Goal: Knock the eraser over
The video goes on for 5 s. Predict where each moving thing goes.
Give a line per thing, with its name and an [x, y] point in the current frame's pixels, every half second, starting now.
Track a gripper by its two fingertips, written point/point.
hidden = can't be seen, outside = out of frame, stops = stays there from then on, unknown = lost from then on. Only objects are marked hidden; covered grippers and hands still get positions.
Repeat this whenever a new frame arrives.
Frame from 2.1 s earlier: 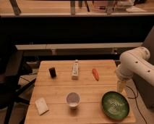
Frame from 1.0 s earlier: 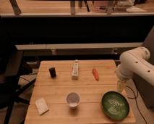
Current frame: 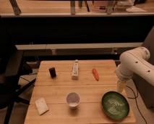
robot's right gripper: [119, 89]/[114, 71] [119, 89]/[114, 71] [113, 84]/[108, 68] [107, 81]/[101, 65] [101, 78]/[94, 63] [94, 77]/[86, 63] [87, 76]/[78, 63] [83, 76]/[73, 64] [81, 76]/[71, 64] [79, 76]/[69, 65] [78, 75]/[68, 65]

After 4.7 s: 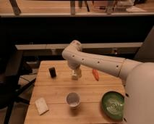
robot's right gripper: [79, 76]/[68, 65] [77, 75]/[67, 65] [76, 75]/[65, 65] [76, 75]/[65, 65] [74, 75]/[63, 65] [73, 75]/[62, 65] [73, 75]/[61, 66] [71, 75]/[59, 66] [71, 74]/[59, 66] [68, 73]/[59, 67] [66, 72]/[60, 68]

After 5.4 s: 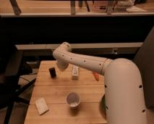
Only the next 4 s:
robot's right gripper: [61, 70]/[60, 69] [59, 70]/[58, 69] [56, 69]/[55, 69] [56, 70]/[55, 69] [55, 70]/[54, 69] [55, 70]/[54, 69] [54, 70]/[53, 69] stops

